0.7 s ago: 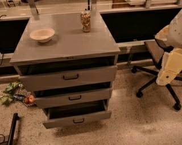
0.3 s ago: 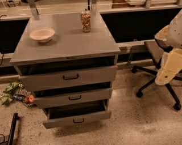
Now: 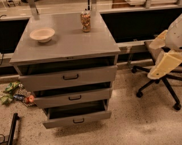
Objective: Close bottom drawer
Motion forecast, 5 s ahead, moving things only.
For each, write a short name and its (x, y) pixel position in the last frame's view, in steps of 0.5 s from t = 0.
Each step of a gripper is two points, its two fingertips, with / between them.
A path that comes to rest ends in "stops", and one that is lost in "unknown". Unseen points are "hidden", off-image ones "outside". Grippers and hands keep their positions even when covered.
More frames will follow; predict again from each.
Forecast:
robot gripper with yellow fingers: (150, 46)/(148, 76) (122, 69)/(122, 79) (106, 79)/(106, 81) (98, 83)/(99, 85) (96, 91)/(96, 93) (89, 105)/(90, 107) (87, 108)/(88, 110) (87, 110)/(87, 112) (88, 111)/(88, 112) (89, 112)/(90, 113) (90, 116)/(90, 117)

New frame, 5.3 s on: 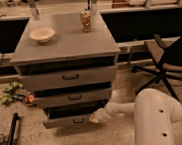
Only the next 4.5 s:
grey drawer with black handle: (77, 115) (77, 115) (77, 114) (77, 113) (77, 113) (76, 112) stops
robot gripper with yellow fingers: (90, 118)/(90, 120) (90, 119)/(90, 121) (90, 119)/(90, 121) (90, 117)/(90, 119) (90, 115)/(90, 117) (91, 113)/(91, 115) (91, 111)/(91, 113) (92, 110)/(92, 112) (93, 109)/(93, 111) (90, 112)/(91, 114)

